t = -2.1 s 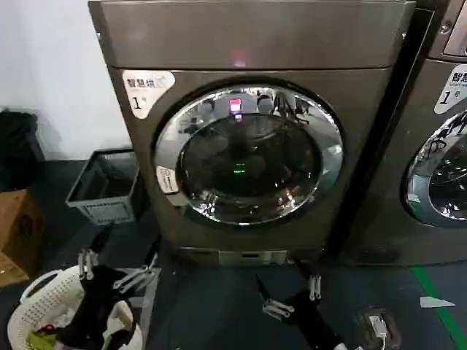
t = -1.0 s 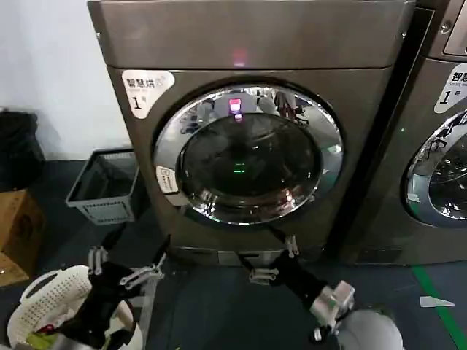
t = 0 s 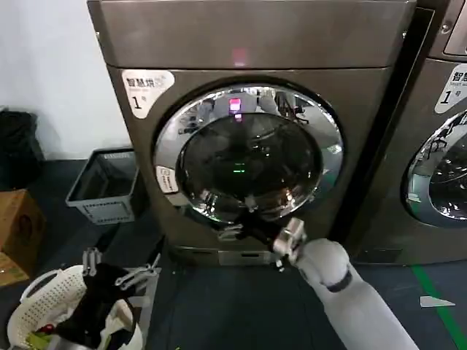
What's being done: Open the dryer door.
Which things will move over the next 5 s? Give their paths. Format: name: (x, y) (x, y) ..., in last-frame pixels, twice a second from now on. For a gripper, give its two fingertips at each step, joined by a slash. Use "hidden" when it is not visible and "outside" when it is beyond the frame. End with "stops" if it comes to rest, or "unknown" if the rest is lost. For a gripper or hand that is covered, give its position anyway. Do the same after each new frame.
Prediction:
round chrome-rimmed dryer door: (249, 155) (249, 155) (249, 155) (249, 155) (248, 157) (248, 158) (247, 160) (246, 165) (245, 172) (246, 179) (248, 187)
robot's left gripper: (122, 223)/(158, 232) (122, 224)/(158, 233) (122, 224)/(157, 233) (121, 224)/(156, 233) (120, 224)/(156, 233) (120, 224)/(156, 233) (116, 223)/(153, 232) (116, 224)/(152, 233) (112, 223)/(148, 233) (85, 220)/(122, 228) (69, 211)/(106, 218)
robot's right gripper: (199, 212)/(218, 190) (180, 204)/(198, 182) (168, 198)/(186, 176) (162, 195)/(179, 174) (157, 197)/(174, 176) (154, 200)/(170, 178) (152, 215)/(166, 190) (153, 231)/(166, 203) (156, 245)/(167, 214) (159, 260)/(168, 226) (175, 282)/(178, 244)

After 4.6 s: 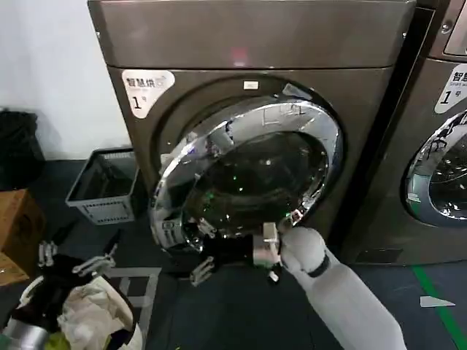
round chrome-rimmed dryer door: (246, 181) (249, 188) (253, 195) (258, 201) (258, 203) (258, 203) (261, 206) (269, 213) (284, 222) (308, 230) (333, 235)
robot's left gripper: (81, 219)/(118, 226) (68, 209)/(104, 215) (73, 200)/(108, 208) (90, 197)/(123, 206) (119, 200)/(149, 211) (142, 204)/(170, 217) (166, 210)/(191, 226) (186, 219)/(210, 238) (208, 230)/(230, 255) (233, 252)/(255, 282) (256, 262)/(275, 296)
robot's right gripper: (162, 264)/(170, 229) (178, 287)/(180, 248) (193, 309)/(191, 266) (205, 318)/(202, 273) (225, 321)/(223, 276) (260, 296)/(263, 257) (308, 260)/(318, 230) (363, 233)/(381, 209) (438, 219)/outside outside outside

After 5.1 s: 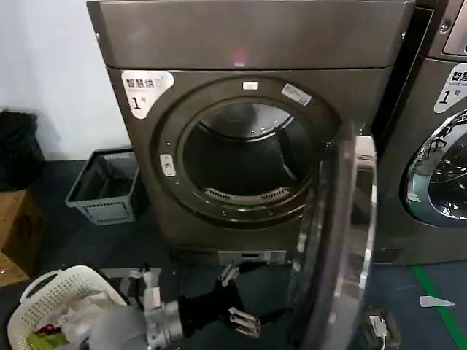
round chrome-rimmed dryer door: (339, 236) (369, 238) (387, 237) (397, 236) (408, 235) (419, 233) (430, 230) (438, 226) (440, 221) (440, 218) (440, 216)
robot's left gripper: (262, 263)/(280, 298) (284, 266)/(301, 302) (305, 265)/(319, 302) (323, 264)/(337, 302) (344, 257)/(359, 295) (364, 258)/(380, 296) (388, 265)/(404, 305) (417, 262)/(437, 302) (434, 250)/(456, 290) (432, 241)/(455, 278) (426, 230)/(449, 265)

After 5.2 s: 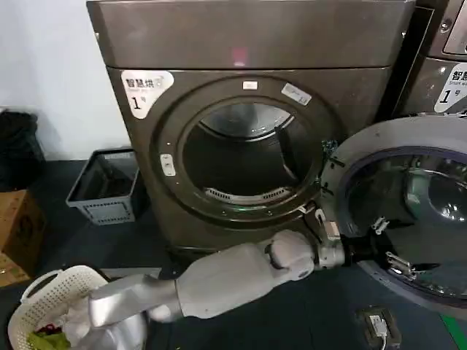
robot's left gripper: (426, 228)/(449, 263) (418, 219)/(442, 254) (402, 215)/(424, 251) (364, 211)/(385, 245) (320, 224)/(335, 259) (257, 229)/(266, 263) (191, 247)/(197, 278) (132, 267)/(136, 297) (103, 285)/(112, 312) (79, 299)/(88, 326) (66, 301)/(74, 328)

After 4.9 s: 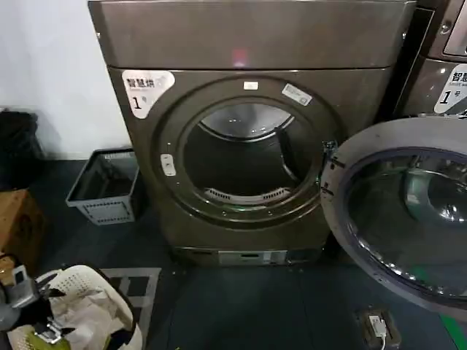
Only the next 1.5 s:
robot's left gripper: (67, 301)/(76, 328) (55, 306)/(63, 334) (52, 311)/(60, 339) (50, 309)/(58, 336)

